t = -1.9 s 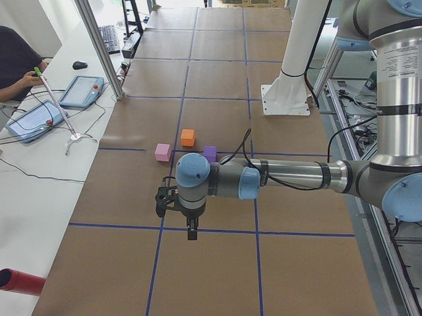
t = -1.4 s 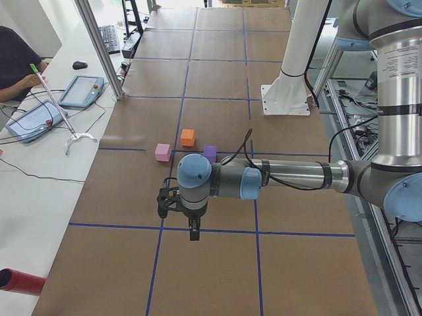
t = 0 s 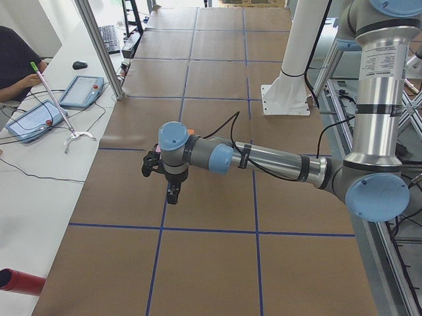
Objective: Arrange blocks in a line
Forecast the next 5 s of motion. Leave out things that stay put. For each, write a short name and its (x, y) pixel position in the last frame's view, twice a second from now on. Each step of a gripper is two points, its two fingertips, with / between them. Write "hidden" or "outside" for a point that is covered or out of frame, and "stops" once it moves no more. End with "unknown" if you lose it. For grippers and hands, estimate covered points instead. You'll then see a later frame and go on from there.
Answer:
robot's left gripper: (175, 202)/(181, 181) (170, 163)/(177, 146) (184, 140)/(189, 126) (190, 136)/(194, 123) (189, 139)/(192, 126) (189, 140)/(190, 127) (188, 142)/(189, 129) (189, 143)/(190, 130) (189, 145)/(190, 132) (189, 145)/(190, 133) (188, 141)/(189, 132)

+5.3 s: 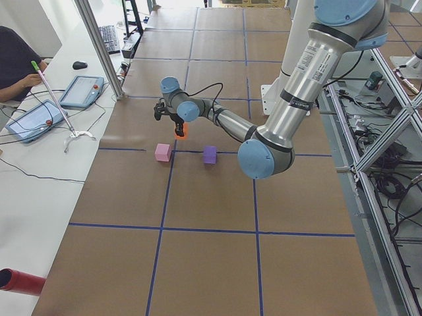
orange block: (181, 131) (178, 140) (176, 149) (177, 153) (180, 153) (183, 153) (185, 153) stops
robot's left gripper: (182, 137)/(183, 128) (174, 141)/(176, 132) (177, 155)/(180, 146) (176, 159)/(179, 151) (181, 159)/(184, 151) (183, 159)/(185, 151) (185, 159)/(187, 150) (187, 160)/(189, 151) (187, 161)/(189, 151) (187, 161)/(190, 147) (187, 157)/(189, 143)

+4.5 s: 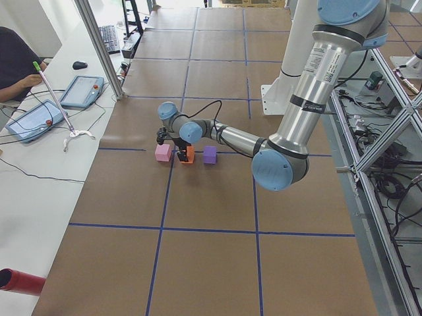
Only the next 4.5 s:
robot's left gripper: (187, 162)/(190, 147) (187, 157)/(189, 143) (186, 154)/(188, 139) (178, 160)/(182, 145) (173, 182)/(178, 164) (181, 203)/(184, 182) (189, 213)/(192, 192) (193, 224)/(198, 202) (200, 231)/(205, 207) (191, 236)/(196, 212)

